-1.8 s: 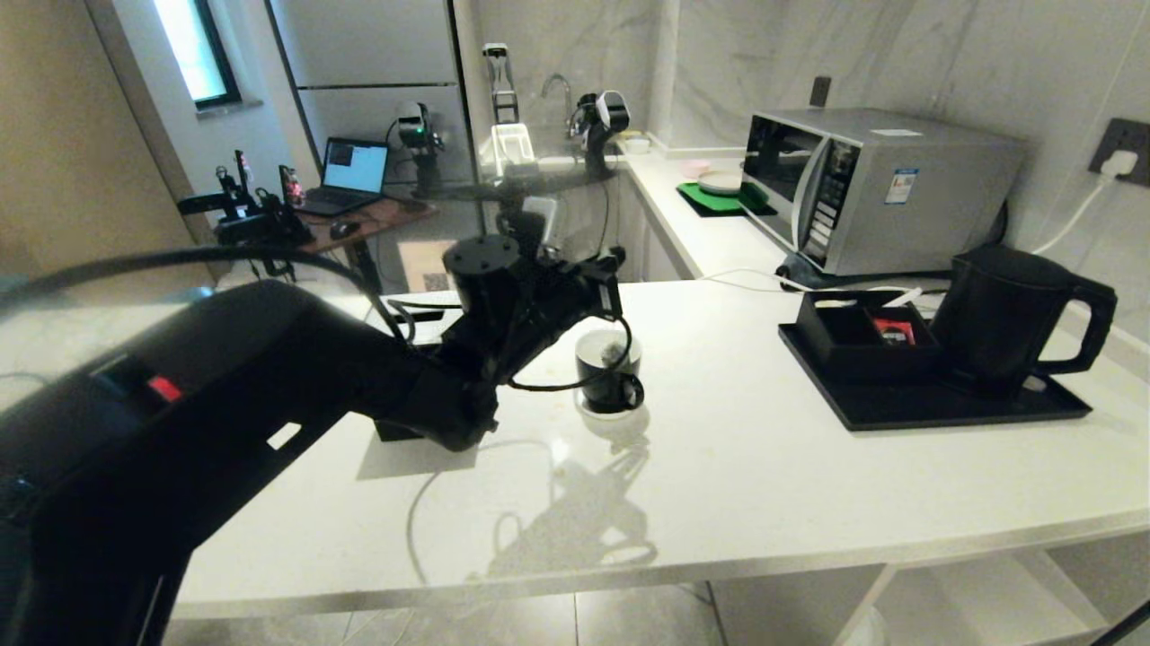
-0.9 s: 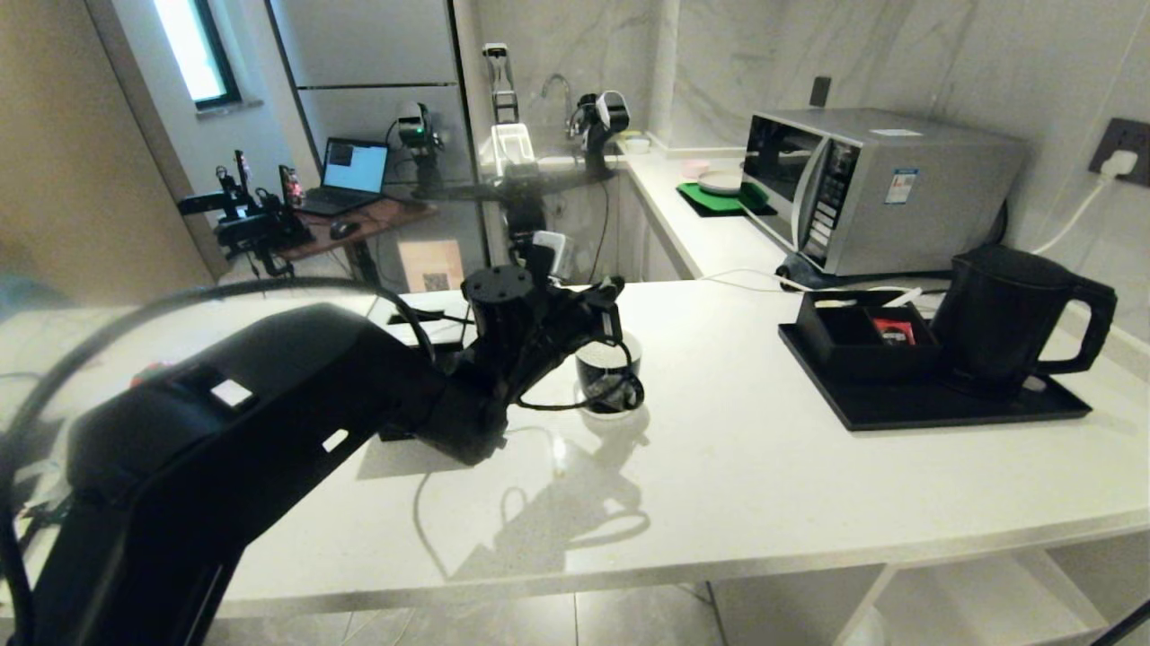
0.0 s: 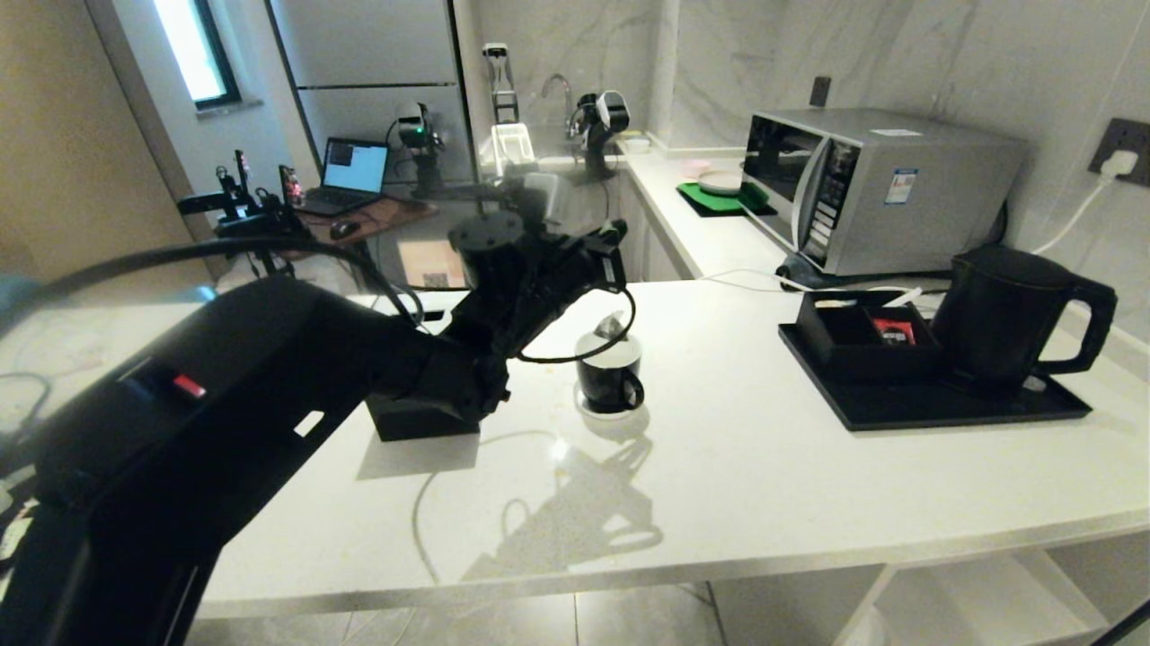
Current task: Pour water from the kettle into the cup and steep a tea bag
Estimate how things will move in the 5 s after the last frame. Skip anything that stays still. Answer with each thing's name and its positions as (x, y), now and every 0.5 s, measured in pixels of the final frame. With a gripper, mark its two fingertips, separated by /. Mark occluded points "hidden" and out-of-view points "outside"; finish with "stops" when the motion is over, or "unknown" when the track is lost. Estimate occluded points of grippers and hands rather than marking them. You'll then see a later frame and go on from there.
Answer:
tea bag: (609, 328) (611, 349) (607, 362) hidden (609, 361) (609, 350) (613, 341) (614, 337) (614, 340) (614, 346) (610, 353)
robot's left gripper: (619, 224)/(621, 224) (613, 256)/(615, 256) (611, 285)/(612, 285) (608, 301)/(609, 301) (609, 273)/(611, 274) (613, 252)/(614, 252) (620, 230)/(621, 230) (620, 228)/(622, 228) (618, 231)/(620, 232) (619, 246)/(621, 246) (612, 258)/(614, 259)

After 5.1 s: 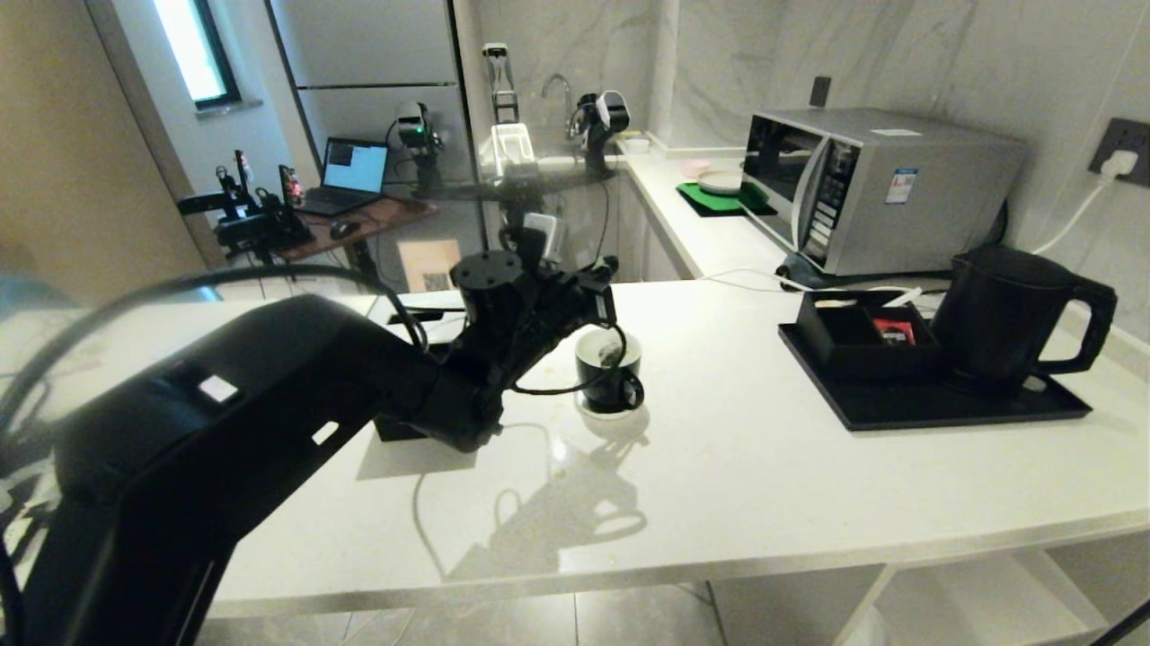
tea bag: (609, 353) (609, 361) hidden hidden (609, 352) (608, 337) (597, 327) (584, 325) (575, 322) (552, 312) (534, 284)
robot's left gripper: (611, 260)/(613, 261) (611, 282)/(613, 283) (611, 308)/(613, 308) (611, 291)/(612, 291) (615, 254)/(617, 255) (607, 226)/(609, 226) (596, 212)/(597, 213) (589, 212)/(591, 213) (575, 209)/(577, 209) (556, 197)/(558, 198) (529, 165)/(531, 165)

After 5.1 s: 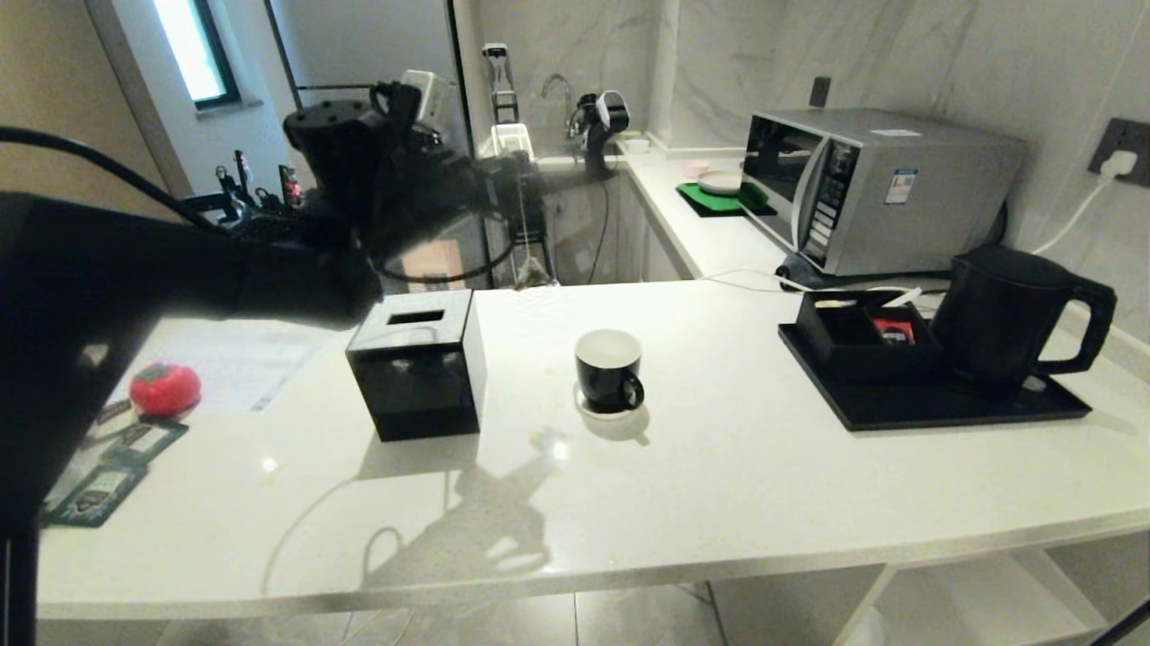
tea bag: (530, 275) (503, 266) (471, 275) (467, 307) (463, 306) (425, 294) (405, 298) (404, 304) (406, 305) (402, 305) (421, 303)
robot's left gripper: (522, 156)/(524, 156) (496, 146)/(497, 146) (468, 159)/(469, 159) (449, 201)/(450, 201) (434, 203)/(435, 203) (427, 185)/(429, 185) (416, 188)/(417, 188) (412, 205)/(413, 205) (414, 216)/(415, 216) (428, 206)/(429, 206) (429, 200)/(430, 201)

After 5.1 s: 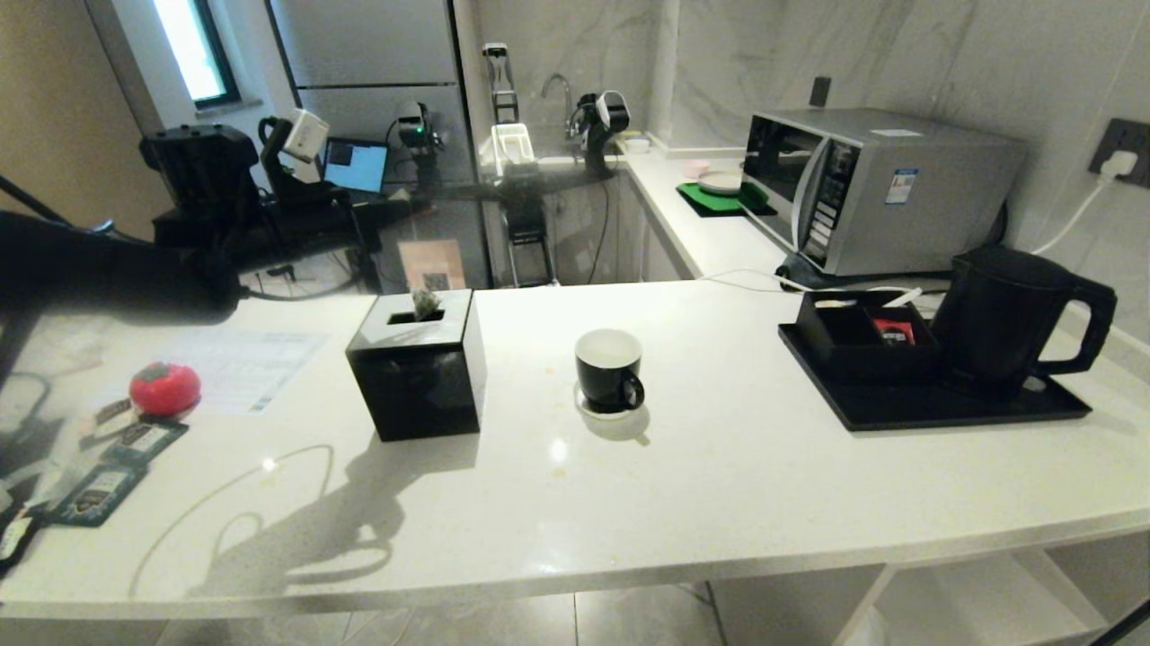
tea bag: (424, 303) (433, 307) (433, 305) (428, 304) (422, 303) (415, 303) (409, 303) (393, 335) (384, 334) (395, 322) (410, 309)
robot's left gripper: (429, 200)/(430, 200) (427, 214)/(428, 214) (406, 218)/(407, 218) (390, 211)/(391, 211) (380, 211)/(381, 211) (388, 216)/(389, 216) (392, 214)/(393, 215) (389, 208)/(390, 208) (392, 208)/(392, 208) (397, 208)/(397, 208) (399, 190)/(400, 191)

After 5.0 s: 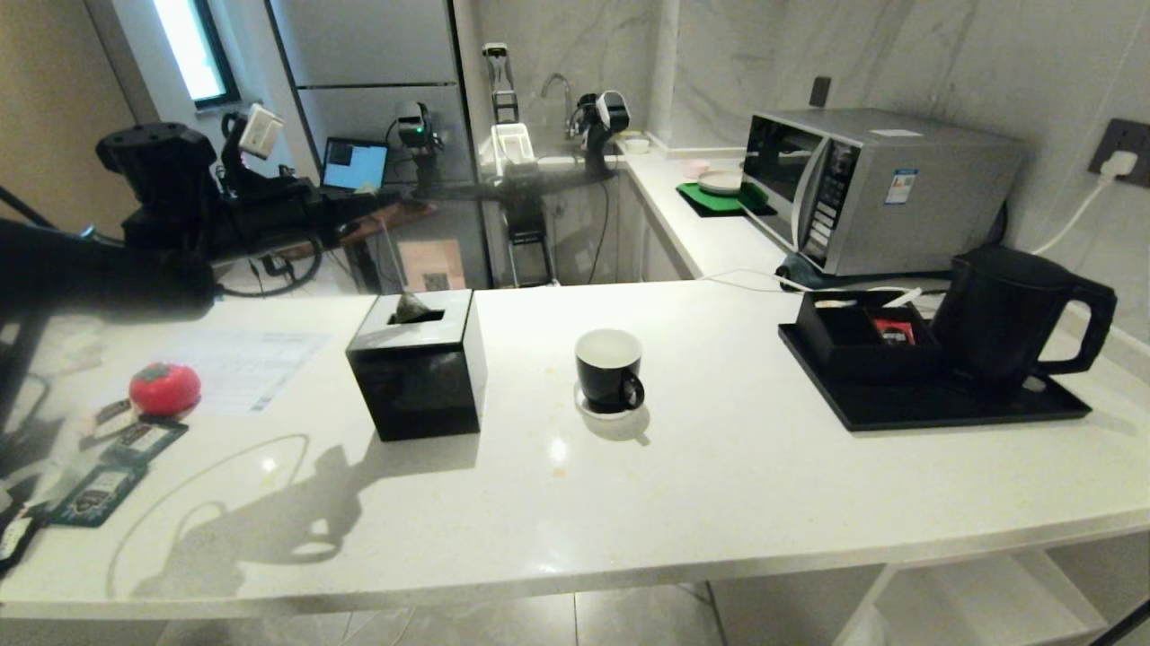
robot's left gripper: (399, 190)/(400, 191) (403, 187)/(404, 188) (410, 193)/(411, 193) (411, 204)/(412, 205) (410, 217)/(411, 218) (411, 227)/(412, 227) (411, 250)/(412, 250) (413, 264)/(414, 265) (413, 263)/(414, 263) (407, 256)/(418, 263) (398, 249)/(421, 263)

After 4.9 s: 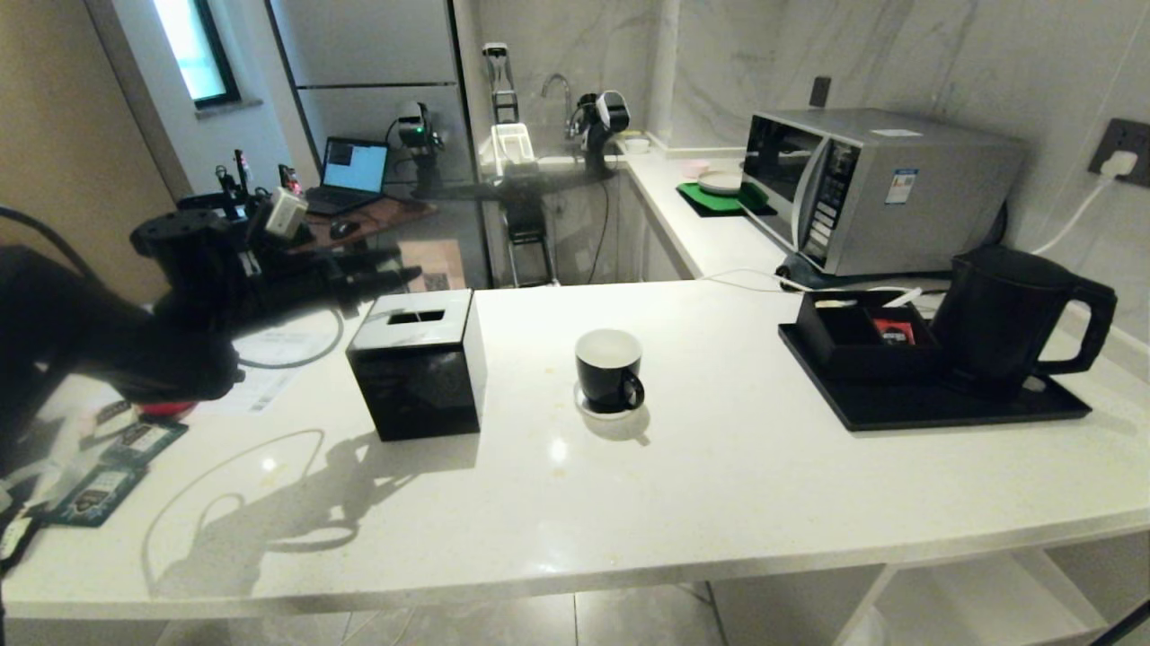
robot's left gripper: (399, 250)/(421, 263) (391, 257)/(421, 269) (384, 248)/(420, 263) (383, 215)/(422, 241) (379, 214)/(420, 249) (370, 184)/(416, 231) (365, 165)/(413, 222) (369, 164)/(416, 228) (368, 170)/(415, 233) (360, 175)/(407, 239) (333, 157)/(385, 223)

